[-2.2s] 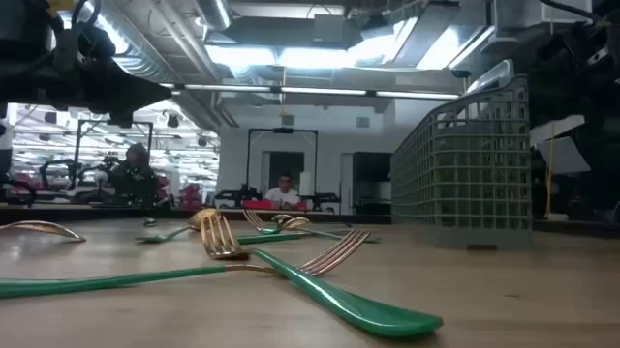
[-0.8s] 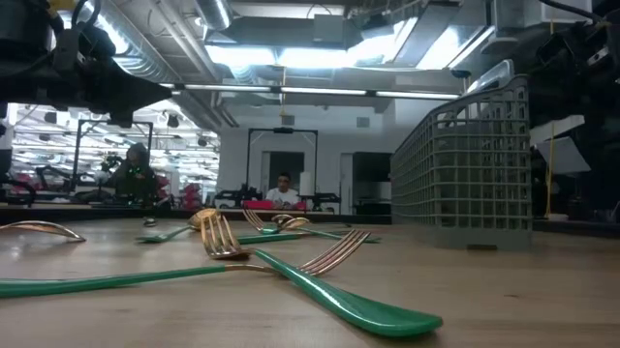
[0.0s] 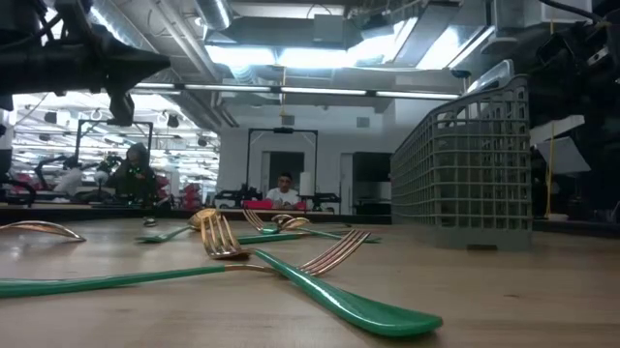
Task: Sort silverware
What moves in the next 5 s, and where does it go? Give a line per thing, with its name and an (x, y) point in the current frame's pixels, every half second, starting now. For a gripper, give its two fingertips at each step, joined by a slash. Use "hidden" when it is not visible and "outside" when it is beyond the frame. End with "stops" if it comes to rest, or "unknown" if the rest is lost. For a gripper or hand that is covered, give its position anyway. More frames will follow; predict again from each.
green-handled gold spoon: (181, 228) (181, 228) (181, 228) (181, 228) (181, 228) (181, 228) (181, 228) (181, 228) (177, 229) (167, 228) (219, 203)
robot's left gripper: (171, 67)/(171, 67) (167, 31)/(166, 30) (190, 41)/(189, 40) (248, 13)/(248, 12) (253, 60)/(253, 59) (195, 152)/(195, 152) (193, 197)/(194, 196) (190, 206)/(198, 205) (180, 234)/(194, 234) (188, 237)/(189, 236) (235, 209)/(235, 209)
robot's right gripper: (493, 92)/(483, 102) (477, 109)/(475, 119) (488, 92)/(491, 101) (489, 99)/(492, 107) (488, 101)/(492, 109) (488, 101)/(492, 108) (488, 101)/(492, 109) (488, 101)/(492, 109) (488, 102)/(492, 109) (490, 106)/(493, 114) (490, 107)/(494, 115)

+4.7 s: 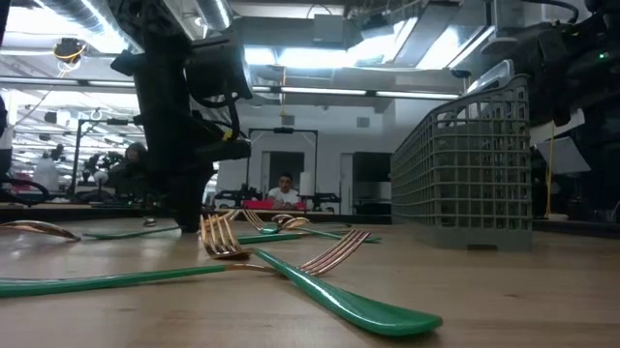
green-handled gold spoon: (163, 227) (256, 188) (319, 108) (373, 70) (399, 93) (408, 110) hidden hidden hidden hidden hidden
green-handled gold fork: (308, 230) (328, 231) stops
robot's left gripper: (193, 233)/(194, 233) (272, 185)/(273, 185) (347, 59)/(347, 59) (380, 55)/(381, 54) (407, 92)/(408, 91) (412, 116)/(413, 115) (413, 116)/(420, 115) (422, 90)/(430, 86) (374, 96)/(380, 91) (313, 116)/(319, 114) (256, 106)/(262, 101)
robot's right gripper: (490, 107)/(494, 115) (490, 108)/(494, 115) (490, 108)/(494, 116) (491, 110)/(496, 117) (492, 113)/(497, 119) (495, 118)/(500, 124) (494, 117)/(500, 124) (487, 122)/(494, 129) (488, 126)/(497, 129) (488, 190)/(499, 194) (471, 206)/(481, 209)

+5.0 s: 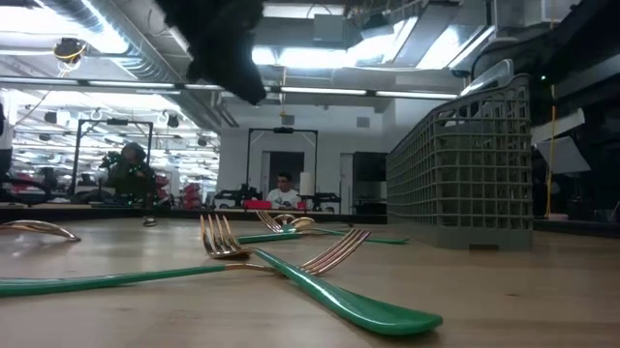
robot's left gripper: (256, 106)/(262, 101) (257, 132)/(263, 127) stops
robot's right gripper: (471, 206)/(481, 209) (468, 221)/(478, 223) (468, 222)/(479, 224) (469, 228)/(480, 229) (469, 232)/(480, 232) (468, 235)/(471, 235) (468, 236)/(469, 236) (468, 228)/(468, 228) (460, 224)/(462, 225) (458, 224)/(468, 224) (462, 234)/(468, 234)

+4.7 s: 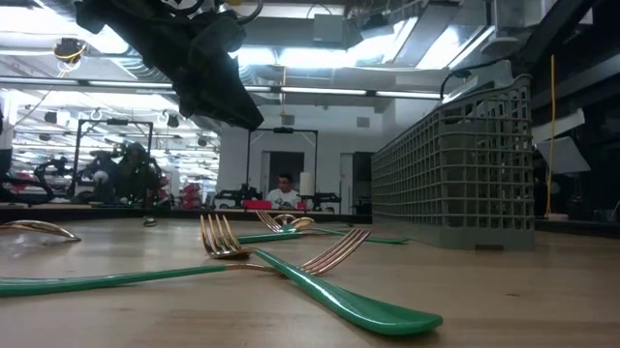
green-handled gold fork: hidden hidden hidden hidden hidden (465, 85) (464, 65) (461, 45) (443, 44) (423, 57) (419, 61)
robot's left gripper: (257, 128)/(262, 124) (257, 128)/(262, 124) (257, 128)/(262, 124) (257, 128)/(262, 124) (258, 127)/(263, 123) (274, 107)/(280, 100) (288, 85)/(294, 76) (306, 56)/(311, 45) (346, 35)/(352, 24) (378, 22)/(391, 5) (376, 34)/(389, 15)
robot's right gripper: (461, 233)/(470, 233) (462, 235)/(464, 235) (463, 236)/(464, 236) (467, 225)/(467, 225) (460, 192)/(460, 192) (459, 133)/(459, 133) (450, 66)/(451, 66) (451, 18)/(450, 18) (429, 27)/(429, 28) (407, 46)/(407, 47) (404, 46)/(404, 47)

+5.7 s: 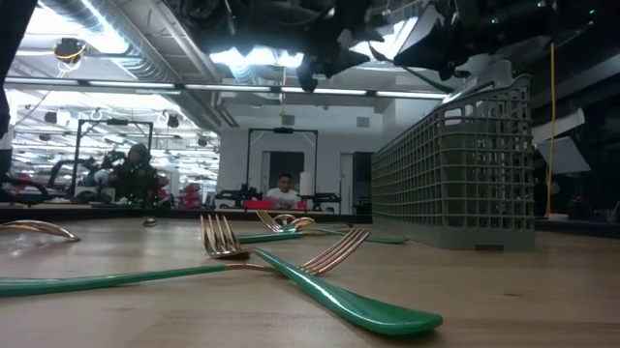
green-handled gold fork: (410, 71) (408, 73) (390, 118) (325, 222) (325, 221) (325, 221) (325, 221) (325, 221) (325, 221) (337, 200) (364, 127)
green-handled gold fork: (328, 231) (328, 231) (328, 231) (314, 231) stops
robot's left gripper: (371, 59)/(384, 42) (370, 64)/(383, 47) (383, 88)/(389, 81) (397, 93)/(398, 91) (358, 133)/(365, 132) (337, 163)/(342, 164) (340, 196)/(345, 201) (342, 211)/(347, 218) (342, 215)/(342, 216) (354, 200)/(354, 201) (360, 103)/(360, 103)
robot's right gripper: (396, 62)/(396, 63) (398, 68)/(398, 68) (399, 72)/(399, 73) (402, 83)/(402, 83) (407, 69)/(407, 69) (412, 58)/(412, 59) (428, 27)/(426, 34) outside/(459, 4) outside/(467, 2) outside/(469, 8) (478, 17)/(474, 25)

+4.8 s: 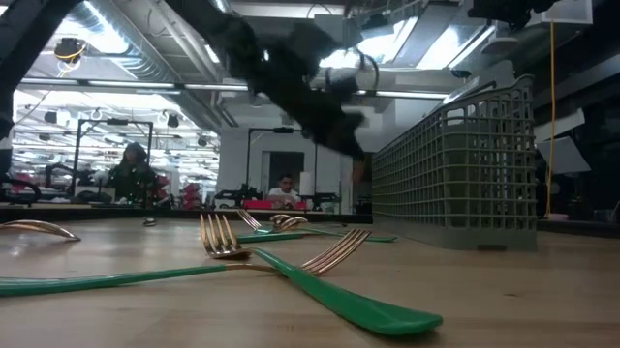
green-handled gold fork: (356, 169) (376, 63) (411, 97) hidden hidden hidden hidden hidden hidden hidden hidden
green-handled gold spoon: (273, 224) (273, 224) (273, 224) (273, 224) (273, 224) (273, 224) (273, 224) (272, 224) (270, 223) (277, 215) (281, 191)
green-handled gold fork: (314, 231) (314, 231) (314, 231) (314, 231) (314, 231) (314, 231) (314, 231) (308, 231) (283, 229) stops
robot's left gripper: (363, 151)/(363, 151) (382, 5)/(382, 5) (412, 58)/(412, 58) (406, 99)/(413, 91) (329, 103)/(337, 94) (275, 167)/(288, 160) (271, 216)/(284, 214) (267, 234)/(279, 234) (272, 234)/(273, 234) (289, 219)/(290, 218) (330, 156)/(330, 156)
robot's right gripper: (475, 9)/(471, 18) (479, 17)/(474, 26) (480, 21)/(474, 31) (488, 35)/(480, 46) (488, 35)/(480, 46) (486, 37)/(479, 48) (476, 52)/(469, 63) (472, 56)/(466, 66) stops

